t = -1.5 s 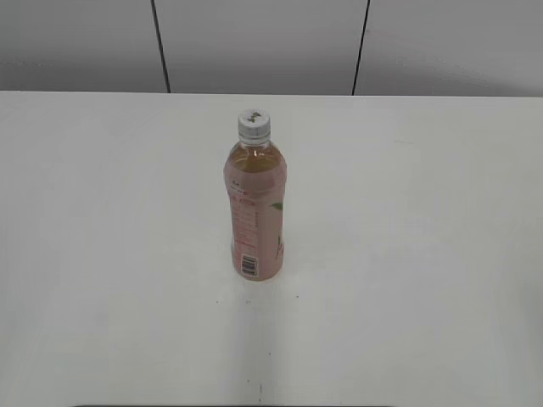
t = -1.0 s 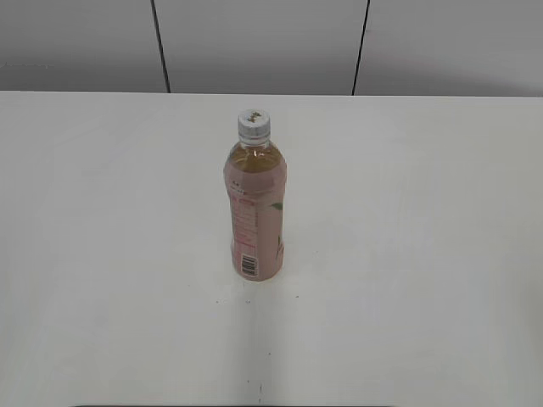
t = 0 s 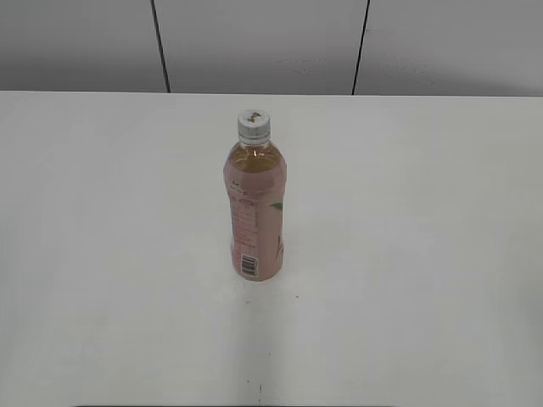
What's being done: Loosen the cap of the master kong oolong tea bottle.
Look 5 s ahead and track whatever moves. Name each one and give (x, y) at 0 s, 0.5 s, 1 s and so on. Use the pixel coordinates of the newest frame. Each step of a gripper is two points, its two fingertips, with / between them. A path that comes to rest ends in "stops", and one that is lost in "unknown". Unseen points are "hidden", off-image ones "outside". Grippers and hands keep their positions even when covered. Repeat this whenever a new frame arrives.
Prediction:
robot's left gripper: outside outside outside outside (83, 157)/(102, 165) (146, 224)/(179, 253) (177, 205)/(207, 237) (209, 198)/(235, 229) (244, 185)/(271, 216) (253, 185)/(280, 213) (258, 190)/(276, 208)

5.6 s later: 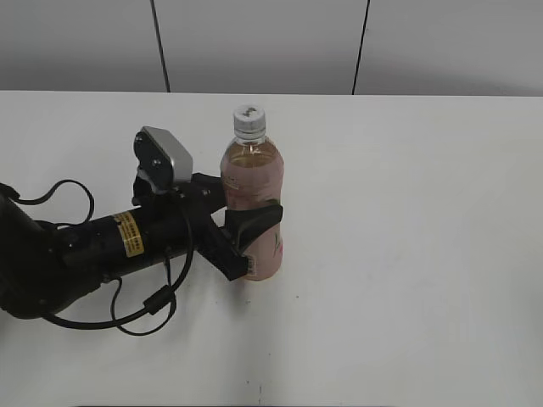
robot's right gripper: outside outside outside outside (527, 145)/outside (332, 107)/(360, 101) (275, 82)/(304, 79) (250, 98)/(282, 100) (234, 116)/(266, 119) (235, 102)/(267, 104) (236, 102)/(267, 103)

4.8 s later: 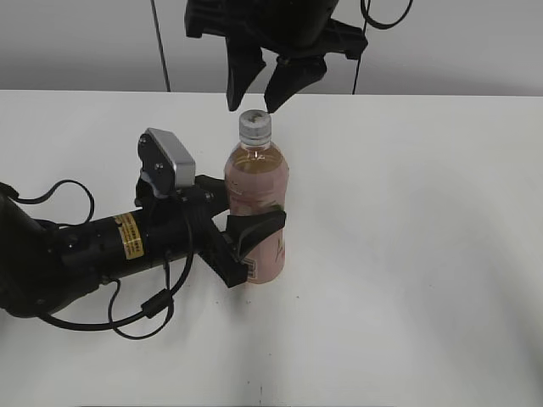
robot's right gripper: (236, 102)/(267, 104) (236, 102)/(267, 104) (240, 122)/(272, 124) (243, 125)/(268, 121) (249, 131)/(259, 114) (254, 134)/(250, 113) (259, 134)/(239, 114) (238, 147)/(228, 99) (231, 62)/(286, 57) (240, 101)/(296, 99) (229, 127)/(276, 126)

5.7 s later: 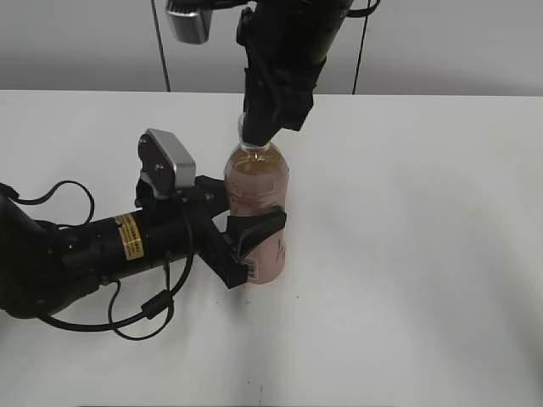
robot's right gripper: (255, 136)/(253, 115) (260, 135)/(240, 115) (258, 134)/(235, 116) (234, 145)/(219, 100) (203, 12)/(258, 6) (223, 72)/(280, 74) (209, 116)/(265, 115) (226, 115)/(259, 114) (232, 118)/(255, 111) (239, 123)/(245, 105) (238, 124)/(245, 102)

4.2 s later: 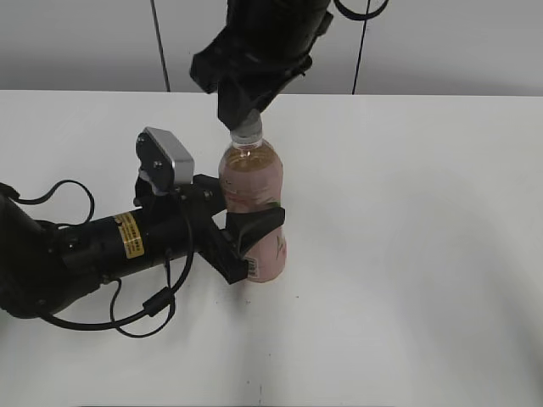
robot's right gripper: (234, 121)/(252, 109) (239, 123)/(244, 104) (232, 122)/(248, 90) (228, 109)/(282, 99) (229, 122)/(285, 117) (232, 131)/(273, 128) (241, 139)/(261, 127) (252, 144)/(252, 122) (248, 149)/(258, 116) (211, 70)/(267, 64) (218, 115)/(275, 112)

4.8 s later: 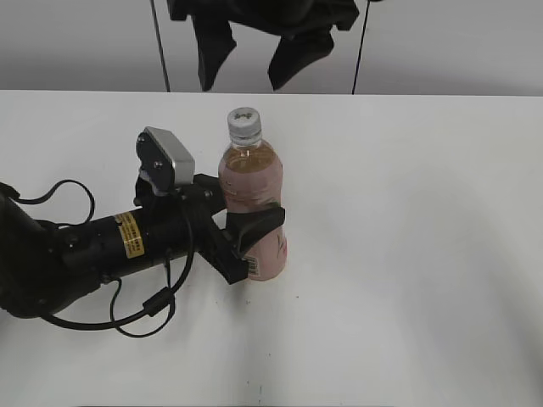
white bottle cap: (243, 121) (243, 121) (243, 120) (243, 117) (314, 126) (422, 148) (436, 260) (439, 278) (437, 285) stops
robot's left gripper: (263, 193)/(279, 212) (263, 193)/(279, 212) (262, 192)/(279, 211) (262, 192)/(279, 211) (262, 193)/(279, 212) (262, 193)/(279, 212) (262, 193)/(279, 212) (262, 193)/(279, 212) (260, 190)/(282, 215) (229, 207)/(252, 231) (207, 220)/(230, 248)
robot's right gripper: (213, 83)/(271, 82) (221, 117)/(265, 114) (230, 121)/(254, 113) (236, 125)/(246, 107) (250, 81)/(266, 67) (411, 161)/(431, 153) (426, 256)/(446, 250) (427, 287)/(447, 282) (411, 296)/(451, 286) (414, 276)/(456, 267) (416, 267)/(459, 259)

